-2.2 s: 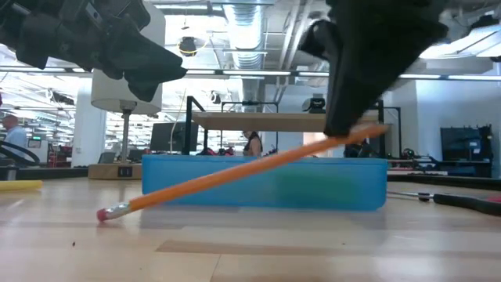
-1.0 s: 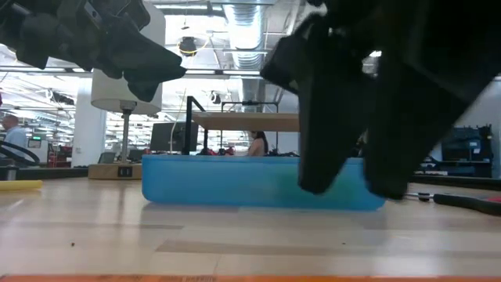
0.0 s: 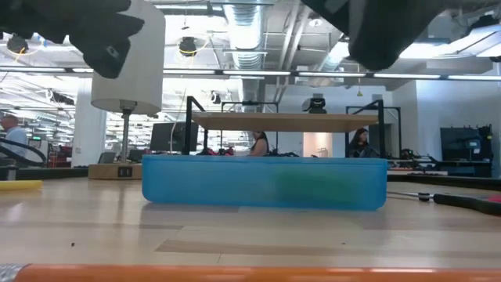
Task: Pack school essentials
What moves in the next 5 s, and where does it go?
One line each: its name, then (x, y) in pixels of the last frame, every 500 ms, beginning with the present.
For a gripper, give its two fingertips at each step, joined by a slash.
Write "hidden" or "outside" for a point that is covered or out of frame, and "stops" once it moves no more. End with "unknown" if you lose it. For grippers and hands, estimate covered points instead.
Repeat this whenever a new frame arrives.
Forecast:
orange pencil: (250, 275) (250, 275) (250, 275) (253, 268) (256, 249) (242, 223) (235, 169) (246, 186) (253, 209) (247, 209) (215, 210)
robot's left gripper: (143, 25)/(131, 9) (139, 11)/outside outside outside outside (148, 2)/outside (147, 8)/outside (147, 8)/outside stops
robot's right gripper: outside/(360, 55) (431, 182)/(310, 176) (329, 235)/(263, 208) outside/(290, 278) (291, 280)/(290, 278) (265, 238)/(265, 238) (247, 155)/(247, 155) (236, 85)/(236, 85) (123, 93)/(134, 102) (110, 133)/(127, 137) (121, 231)/(136, 218)

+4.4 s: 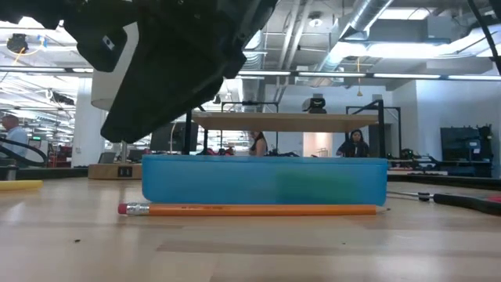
orange pencil: (253, 209) (221, 210) (202, 210) (205, 210) (196, 216) (196, 216) (196, 216) (196, 216) (196, 216) (216, 174) (237, 132)
robot's left gripper: (147, 10)/outside (146, 11)/outside (146, 14)/outside (146, 14)/outside (145, 14)/outside (114, 5)/outside (113, 123)/(85, 111) (96, 216)/(55, 223) (79, 251)/(58, 261) (63, 255)/(62, 255) (116, 151)/(116, 151)
robot's right gripper: (108, 132)/(126, 137) (112, 225)/(129, 213) (131, 240)/(140, 231) (143, 210)/(143, 210) (161, 135)/(161, 135) (235, 50)/(235, 50) (322, 4)/(322, 4) outside outside outside outside

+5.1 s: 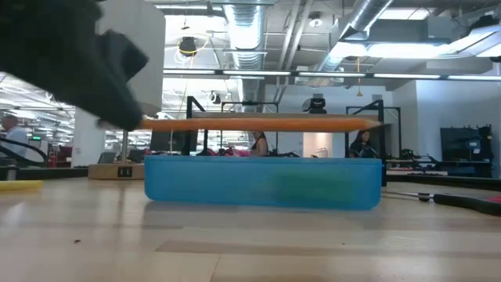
orange pencil: (241, 124) (248, 147) hidden hidden hidden hidden hidden hidden hidden hidden hidden
yellow marker: (20, 185) (20, 185) (20, 185) (20, 185) (20, 185) (18, 185) (17, 185) (34, 165) hidden hidden hidden
robot's left gripper: (141, 128)/(141, 128) (213, 144)/(213, 144) (199, 151)/(198, 152) (164, 126)/(156, 126) (44, 149)/(38, 147) outside outside (30, 171)/(30, 171) (166, 76)/(166, 75) (251, 104)/(251, 104) (227, 49)/(227, 49)

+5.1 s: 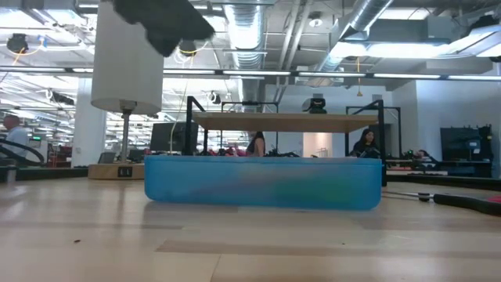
translucent blue pencil box: (262, 182) (262, 182) (262, 182) (262, 182) (260, 182) (250, 183) stops
black and red scissors: (454, 201) (454, 201) (454, 201) (454, 201) (457, 200) (465, 193) (438, 100) (285, 120) hidden hidden hidden
robot's left gripper: (211, 37)/(211, 37) outside outside outside outside outside outside outside outside outside (132, 21)/(132, 21)
robot's right gripper: outside (491, 87)/(482, 94) outside outside outside outside (491, 114)/(491, 114) (316, 125)/(316, 125) (306, 172)/(306, 172) (321, 122)/(319, 123) (368, 39)/(363, 47)

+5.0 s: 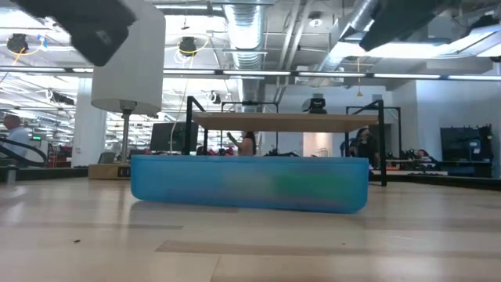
small blue sharpener: hidden hidden hidden hidden (2, 174) (142, 104) (208, 136) (205, 126) hidden hidden hidden
robot's left gripper: (132, 21)/(132, 21) (25, 134)/(13, 129) outside outside outside (159, 108)/(159, 108) (222, 140)/(220, 140) (217, 131)/(212, 127) (205, 130)/(199, 128) (81, 83)/(47, 73) outside
robot's right gripper: (368, 39)/(363, 47) (367, 21)/(360, 32) (365, 27)/(359, 37) (365, 27)/(359, 37) (366, 28)/(359, 37) (356, 36)/(351, 45) (367, 40)/(361, 48) (366, 40)/(361, 48) (362, 42)/(357, 50) (355, 18)/(350, 29) (297, 22)/(294, 33)

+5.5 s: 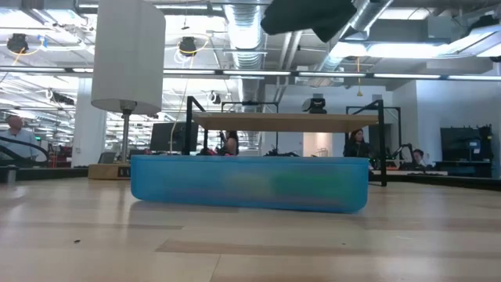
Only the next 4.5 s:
yellow and green crayon box: hidden hidden (12, 189) (26, 191) (39, 193) (47, 183) (61, 137) (136, 108) (225, 128) (236, 148)
robot's left gripper: outside outside outside outside outside outside (4, 165)/outside (111, 124)/(90, 125) (190, 120)/(180, 122) (202, 126)/(195, 126)
robot's right gripper: (264, 16)/(261, 29) (263, 1)/(260, 16) outside (109, 120)/(119, 122) (81, 179)/(93, 177) (95, 186)/(106, 183) (109, 130)/(119, 132) (191, 92)/(194, 96) (278, 125)/(278, 124) (305, 146)/(304, 144)

